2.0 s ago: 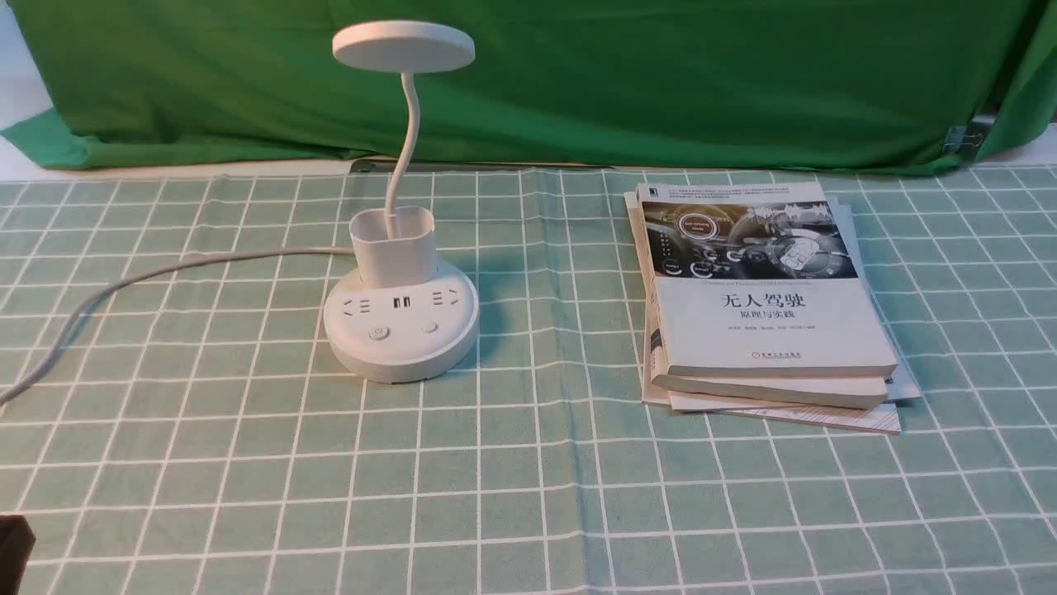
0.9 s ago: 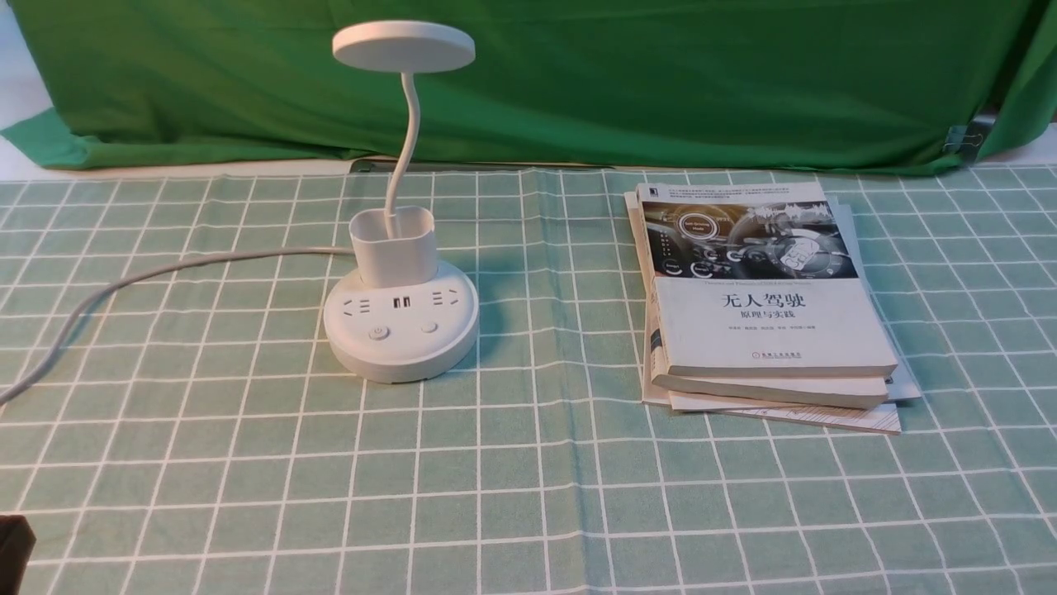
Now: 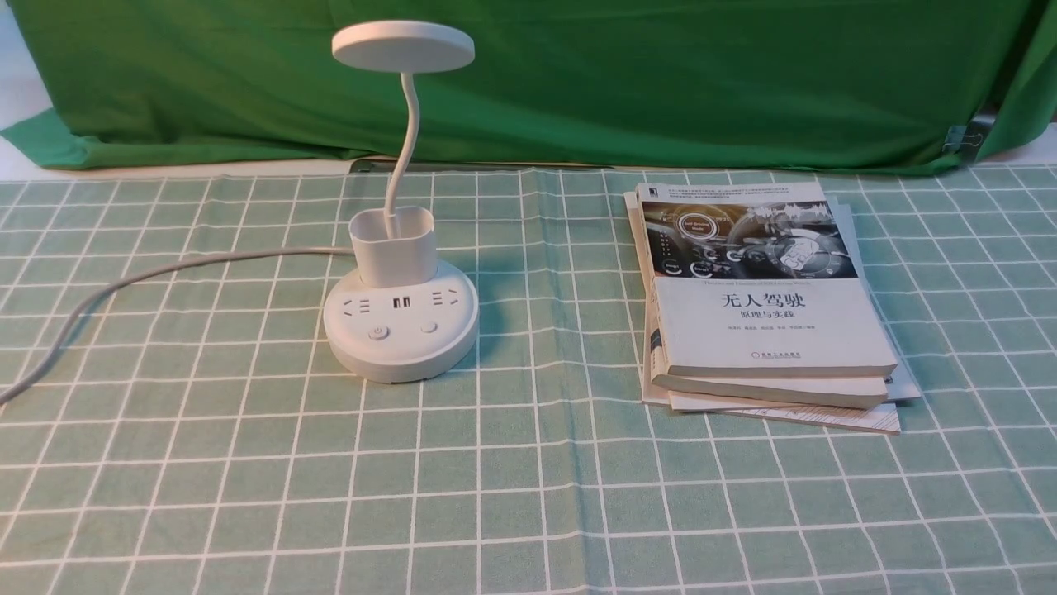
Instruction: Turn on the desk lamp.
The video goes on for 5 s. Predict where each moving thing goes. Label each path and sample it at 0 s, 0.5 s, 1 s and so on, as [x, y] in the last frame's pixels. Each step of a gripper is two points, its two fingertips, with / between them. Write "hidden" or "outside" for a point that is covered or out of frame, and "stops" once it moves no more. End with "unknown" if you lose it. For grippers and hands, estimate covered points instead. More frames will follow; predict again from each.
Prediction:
robot's left gripper: outside outside outside [259, 370]/[262, 368] [459, 300]/[462, 300] [440, 289]/[442, 290] [440, 309]/[443, 309] [449, 302]/[452, 302] [445, 304]/[447, 304] [450, 306]/[452, 307] [455, 329]/[457, 329]

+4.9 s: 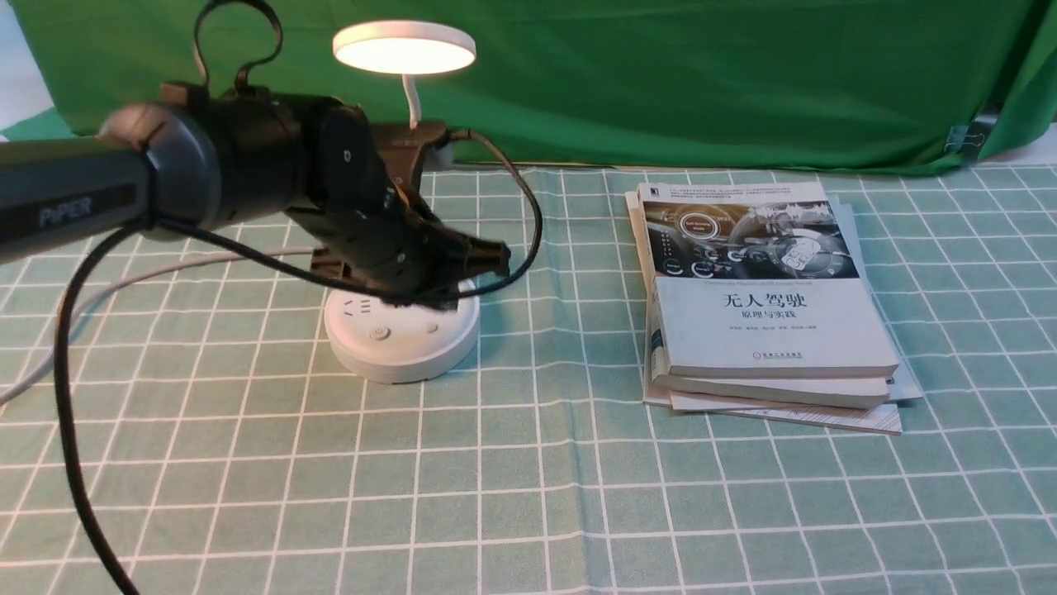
robot's left gripper: [457, 301]/[460, 301] [509, 336]/[512, 337] [379, 389]/[382, 391] [268, 533]/[270, 535] [0, 453]/[3, 453] [6, 469]/[10, 470] [63, 536]/[67, 537] [63, 538]/[67, 539] [63, 538]/[67, 539] [49, 519]/[53, 519] [49, 519]/[53, 519]

